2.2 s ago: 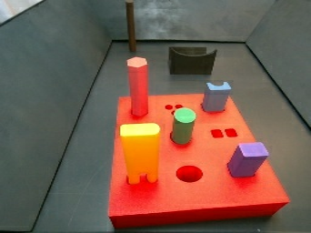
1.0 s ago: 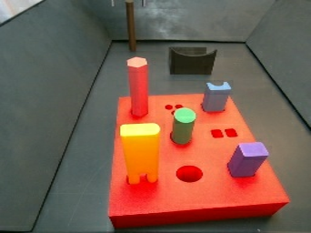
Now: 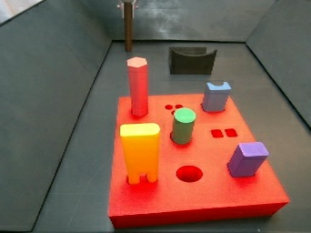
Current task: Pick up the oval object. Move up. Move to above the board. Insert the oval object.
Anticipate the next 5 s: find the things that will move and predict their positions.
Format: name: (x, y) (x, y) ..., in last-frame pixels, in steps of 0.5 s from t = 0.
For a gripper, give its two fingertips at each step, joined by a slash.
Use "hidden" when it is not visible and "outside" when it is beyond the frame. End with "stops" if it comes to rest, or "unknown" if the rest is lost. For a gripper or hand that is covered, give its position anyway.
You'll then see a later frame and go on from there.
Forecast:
brown oval peg: (128, 27) (128, 25) (128, 23) (128, 17) (127, 10) hidden hidden hidden hidden hidden hidden
gripper: (136, 18)/(121, 18) (134, 17)/(123, 17) (134, 16)/(123, 16) (134, 4)/(122, 5) outside outside outside outside outside outside outside

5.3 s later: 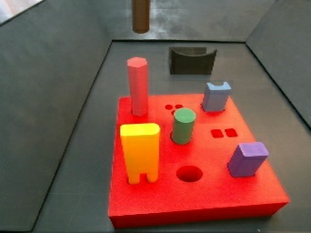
brown oval peg: (141, 10) (153, 20) (165, 30) (176, 40) (205, 57) (229, 64) (227, 64) (227, 72) (214, 87) (199, 103) (194, 123)
gripper: outside outside outside outside (237, 28)/(196, 21) (265, 43)/(226, 33) (257, 51)/(229, 38) (250, 82)/(229, 62) (231, 86)/(218, 63) (215, 113)/(207, 90) (205, 139)/(197, 115)

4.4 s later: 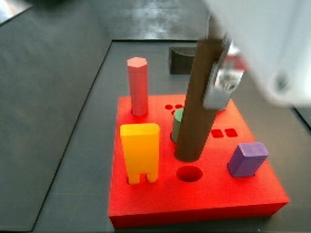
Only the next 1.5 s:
brown oval peg: (200, 99) (195, 119) (193, 132) (194, 133)
gripper: (216, 107)/(208, 84) (202, 136)/(195, 112) (212, 136)/(204, 112) (202, 151)/(196, 127)

